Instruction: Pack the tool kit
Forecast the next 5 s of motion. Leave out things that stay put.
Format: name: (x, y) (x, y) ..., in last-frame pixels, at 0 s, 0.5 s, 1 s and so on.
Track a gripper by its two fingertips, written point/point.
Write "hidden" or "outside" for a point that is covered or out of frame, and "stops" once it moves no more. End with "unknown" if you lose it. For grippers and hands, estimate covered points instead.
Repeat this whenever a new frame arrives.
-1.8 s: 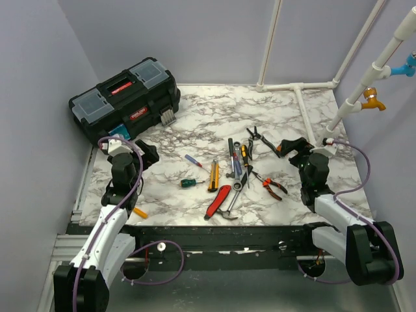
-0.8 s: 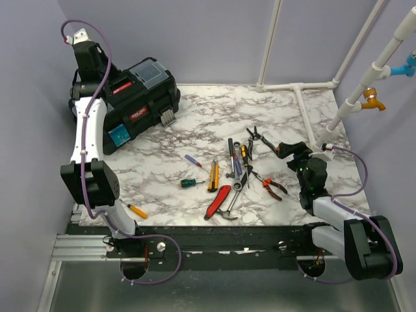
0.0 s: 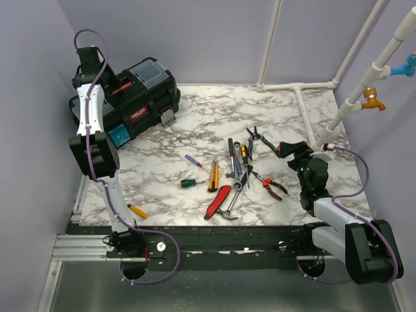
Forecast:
black toolbox: (125, 104) (129, 108) (150, 117) (177, 126) (177, 126) (175, 129) (168, 129) stops
blue and red screwdriver: (197, 164) (197, 164) (197, 165) (198, 166) (198, 166) (199, 169) (200, 172) stops
robot's left gripper: (119, 85)/(119, 85) (120, 87)/(120, 87) (158, 96)/(158, 96) (164, 92)/(172, 86) (130, 94)/(146, 83) (140, 120)/(153, 108) (132, 130)/(148, 119) (120, 130)/(142, 121) (121, 150)/(140, 137) (120, 148)/(138, 134) (121, 125)/(140, 114)
robot's right gripper: (284, 142)/(297, 153) (284, 143)/(297, 153) (283, 144)/(296, 155) (276, 143)/(290, 153) (258, 139)/(270, 145) (211, 134)/(223, 137) (193, 122)/(205, 126) (206, 140)/(220, 147) (185, 159)/(196, 167) (182, 158)/(191, 167) (177, 152)/(186, 161)

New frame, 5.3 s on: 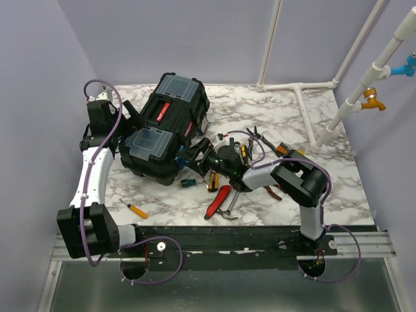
robot's left gripper: (127, 130)/(145, 120) (130, 127)/(148, 118) (132, 123)/(150, 115) (132, 122)/(150, 114) (129, 120)/(148, 112) (132, 121)/(150, 113) (130, 121)/(148, 113) (130, 121)/(148, 113) (131, 121)/(148, 113) (133, 121)/(149, 113) (132, 113)/(150, 105)
robot's right gripper: (178, 154)/(186, 164) (175, 153)/(181, 163) (176, 155)/(180, 162) (175, 153)/(181, 161) (173, 148)/(181, 157) (179, 141)/(193, 150) (180, 150)/(188, 157) (178, 152)/(184, 160) (178, 151)/(179, 159) (177, 152)/(177, 159) (176, 155)/(176, 157)

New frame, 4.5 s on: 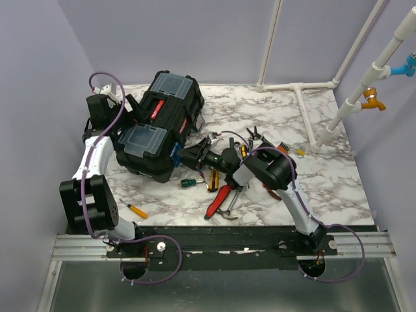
black toolbox: (161, 125) (161, 125) (162, 124) (162, 125) (163, 123) (165, 120) (168, 118) (169, 118) (167, 118) (164, 118) (163, 118)
robot's left gripper: (133, 121)/(149, 113) (133, 112)/(151, 105) (134, 110)/(155, 103) (125, 122)/(144, 116) (157, 118)/(157, 118) (160, 116)/(160, 116) (162, 113)/(162, 113) (162, 113)/(162, 113) (157, 113)/(175, 111) (124, 117)/(145, 109) (136, 112)/(156, 106)
robot's right gripper: (177, 152)/(177, 159) (176, 155)/(176, 158) (176, 151)/(177, 159) (176, 151)/(178, 159) (176, 151)/(178, 159) (178, 151)/(179, 156) (180, 149)/(182, 154) (179, 132)/(180, 138) (180, 142)/(183, 151) stops

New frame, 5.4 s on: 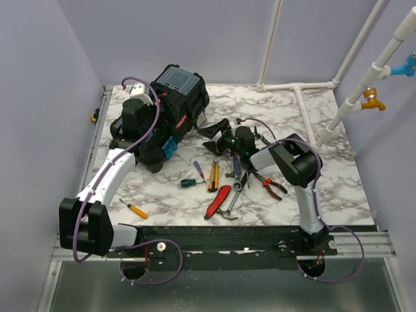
black toolbox: (162, 118) (167, 120) (164, 119) (164, 119) (168, 119) (168, 120) (168, 119) (169, 117) (171, 115) (175, 114) (179, 114)
robot's left gripper: (159, 115)/(179, 111) (141, 121)/(161, 113) (124, 118)/(144, 108) (129, 118)/(147, 110) (140, 117)/(160, 110) (122, 125)/(142, 115) (126, 125)/(143, 115) (128, 121)/(147, 114) (127, 119)/(146, 111) (134, 119)/(155, 113) (143, 120)/(165, 114)
robot's right gripper: (198, 132)/(203, 144) (196, 131)/(201, 142) (184, 141)/(189, 151) (178, 145)/(183, 156) (179, 144)/(184, 155) (178, 143)/(183, 154) (176, 142)/(181, 153) (177, 140)/(183, 151) (179, 134)/(187, 145) (189, 134)/(192, 137) (192, 133)/(201, 143)

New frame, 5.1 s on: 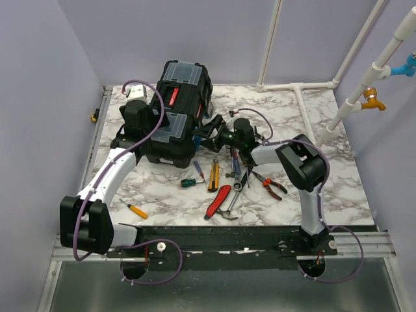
black toolbox: (179, 114) (181, 114) (183, 113) (184, 113) (186, 114) (188, 116) (188, 116) (188, 116) (188, 116) (192, 116) (194, 116)
blue and red screwdriver: (201, 174) (201, 174) (202, 173) (204, 173) (206, 173) (208, 174) stops
robot's left gripper: (145, 120)/(167, 116) (150, 122)/(172, 118) (156, 121)/(177, 116) (156, 120)/(178, 115) (161, 120)/(183, 116) (162, 130)/(185, 127) (161, 133)/(185, 132) (165, 130)/(188, 130) (165, 129)/(188, 129) (167, 128)/(190, 128) (169, 128)/(192, 129)
robot's right gripper: (193, 133)/(200, 144) (195, 134)/(196, 144) (200, 133)/(202, 144) (202, 130)/(210, 140) (209, 130)/(220, 139) (214, 132)/(224, 142) (216, 131)/(225, 141) (212, 130)/(219, 141) (213, 131)/(219, 140) (216, 134)/(225, 143) (225, 129)/(234, 140)

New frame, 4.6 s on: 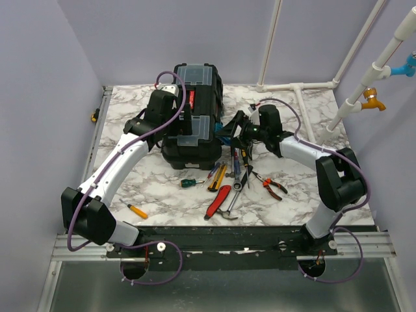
robot's left gripper: (168, 128)/(191, 128) (169, 128)/(192, 129) (169, 128)/(192, 129) (161, 125)/(185, 124) (163, 121)/(185, 119) (163, 117)/(185, 115) (163, 118)/(185, 116) (155, 126)/(179, 125) (151, 104)/(175, 103) (149, 104)/(168, 98) (172, 109)/(186, 103)
robot's right gripper: (217, 134)/(226, 143) (228, 131)/(237, 141) (241, 136)/(241, 136) (233, 144)/(233, 144) (229, 151)/(229, 151) (212, 144)/(212, 144) (217, 141)/(224, 145) (241, 121)/(256, 129) (232, 108)/(247, 114) (199, 84)/(218, 93) (196, 85)/(217, 94)

